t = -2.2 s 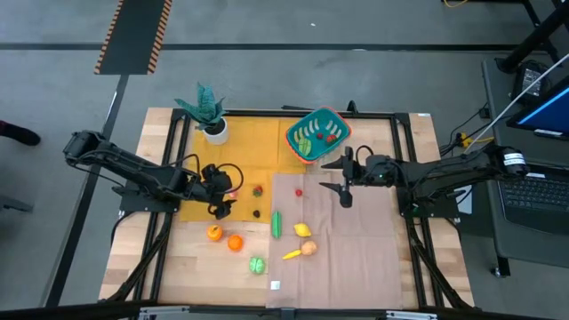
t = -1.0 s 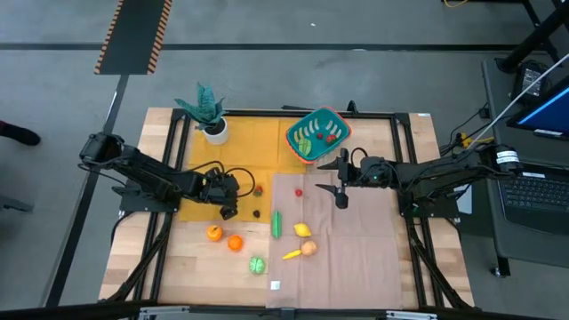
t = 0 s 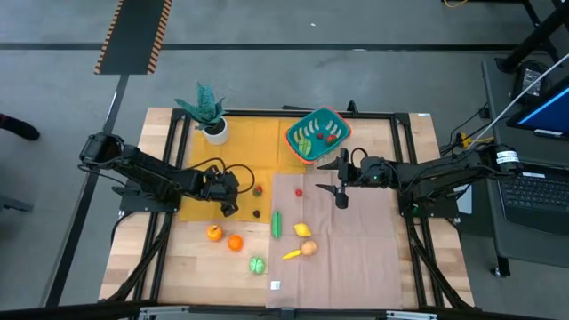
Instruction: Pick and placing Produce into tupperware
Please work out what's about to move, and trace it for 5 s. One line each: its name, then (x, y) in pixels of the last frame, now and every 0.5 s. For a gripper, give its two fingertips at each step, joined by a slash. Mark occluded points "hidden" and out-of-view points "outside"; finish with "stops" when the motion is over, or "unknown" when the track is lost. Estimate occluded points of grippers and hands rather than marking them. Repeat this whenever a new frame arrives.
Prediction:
small pink toy fruit: hidden hidden hidden hidden (233, 190) (248, 189) (263, 188) (269, 188) (275, 188) stops
robot's left gripper: (230, 184)/(236, 196) (229, 186)/(235, 196) (231, 189)/(233, 193) (232, 188)/(234, 193) (234, 187)/(236, 192) (243, 179)/(244, 184) (266, 185)/(266, 190) (278, 186)/(278, 191) stops
robot's right gripper: (316, 185)/(317, 169) (316, 185)/(317, 169) (316, 185)/(317, 169) (316, 185)/(317, 169) (316, 185)/(317, 169) (316, 188)/(316, 172) (315, 194)/(314, 177) (301, 198)/(299, 181) (281, 199)/(278, 181) (280, 197)/(278, 184) (278, 197)/(277, 186)

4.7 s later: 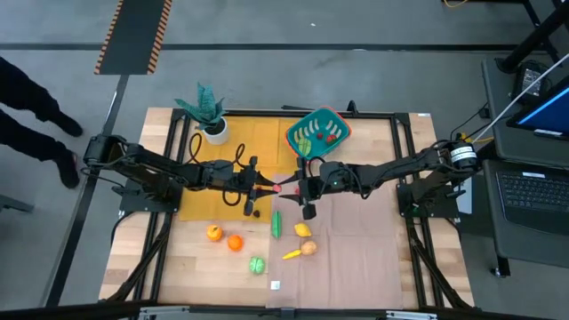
small pink toy fruit: (276, 188) (276, 188) (276, 188) (276, 188) (276, 187) (282, 180) (294, 171) (311, 154) (319, 147) (319, 136) (318, 134)
robot's left gripper: (279, 186)/(278, 191) (278, 187)/(278, 191) (278, 188)/(278, 193) (278, 188)/(278, 193) (279, 186)/(278, 194) (271, 184)/(270, 195) (264, 180)/(263, 192) (262, 170)/(263, 182) (262, 161)/(263, 172) (261, 155)/(262, 167) (261, 154)/(262, 165)
robot's right gripper: (280, 196)/(278, 185) (278, 195)/(277, 185) (278, 191)/(277, 184) (278, 190)/(277, 184) (278, 189)/(278, 185) (281, 184)/(281, 180) (293, 175)/(294, 173) (312, 155)/(314, 153) (320, 149)/(322, 147) (319, 138)/(320, 136) (320, 136)/(321, 134)

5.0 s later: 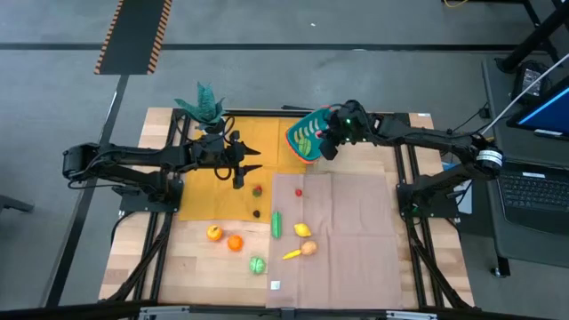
small pink toy fruit: (318, 134) hidden hidden hidden hidden hidden hidden hidden hidden (313, 153) (313, 153)
robot's left gripper: (261, 154)/(262, 165) (261, 154)/(262, 165) (261, 155)/(262, 166) (260, 155)/(262, 166) (260, 155)/(261, 166) (259, 156)/(261, 167) (259, 156)/(261, 167) (260, 156)/(261, 167) (259, 155)/(260, 166) (246, 161)/(246, 173) (240, 178)/(238, 190)
robot's right gripper: (320, 136)/(321, 134) (320, 130)/(321, 128) (316, 137)/(317, 135) (315, 144)/(316, 143) (313, 148)/(315, 145) (313, 149)/(315, 145) (314, 150)/(316, 145) (312, 151)/(317, 142) (308, 144)/(313, 134) (311, 150)/(315, 135) (316, 173)/(317, 156)

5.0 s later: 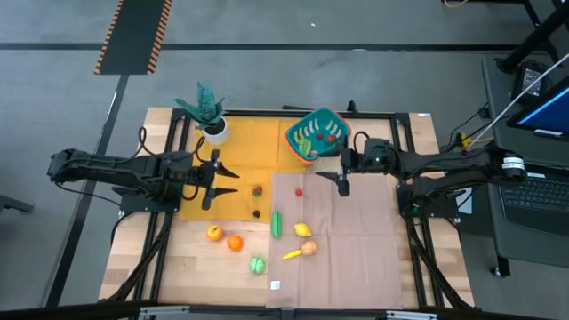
robot's right gripper: (316, 173)/(317, 156) (314, 183)/(314, 166) (311, 189)/(311, 174) (311, 196)/(311, 182) (307, 202)/(308, 189) (305, 203)/(306, 191) (306, 202)/(307, 191) (306, 201)/(306, 192) stops

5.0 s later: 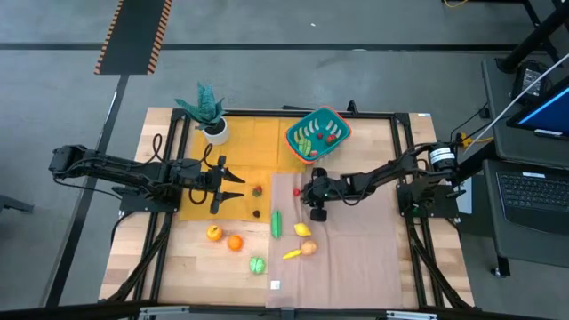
small red strawberry: (296, 192) (297, 191) (297, 191) (297, 192) (297, 190) (303, 182) (311, 169) (321, 167) (327, 173) (336, 148) (332, 140)
robot's left gripper: (246, 183)/(244, 194) (246, 183)/(244, 194) (246, 183)/(244, 194) (245, 184)/(244, 195) (245, 184)/(244, 195) (245, 184)/(244, 195) (246, 183)/(244, 195) (246, 182)/(245, 194) (247, 176)/(246, 187) (246, 167)/(246, 178) (245, 164)/(246, 175)
robot's right gripper: (302, 199)/(302, 192) (302, 198)/(303, 192) (303, 197)/(303, 193) (304, 197)/(304, 193) (304, 195)/(304, 194) (306, 184)/(306, 184) (318, 173)/(318, 173) (326, 173)/(326, 173) (331, 177)/(331, 177) (339, 154)/(339, 154) (335, 145)/(335, 145)

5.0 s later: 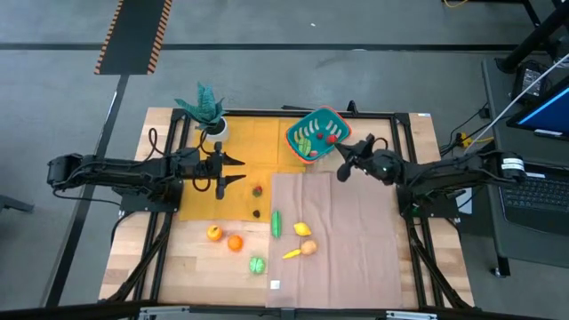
small red strawberry: (332, 140) (322, 131) (318, 126) (319, 130) (315, 136) (310, 137) (310, 140) hidden hidden (324, 142) (324, 142)
robot's left gripper: (245, 164)/(246, 175) (246, 164)/(246, 175) (245, 165)/(246, 176) (245, 165)/(246, 176) (245, 165)/(246, 176) (245, 165)/(246, 176) (245, 166)/(246, 177) (245, 166)/(246, 177) (244, 169)/(244, 181) (243, 177)/(242, 189) (242, 166)/(243, 187)
robot's right gripper: (335, 145)/(335, 145) (323, 132)/(323, 132) (322, 132)/(322, 132) (328, 136)/(328, 136) (321, 140)/(321, 140) (316, 143)/(316, 143) (315, 144)/(316, 143) (314, 141)/(318, 136) (305, 142)/(308, 135) (307, 169)/(307, 160) (304, 168)/(305, 159)

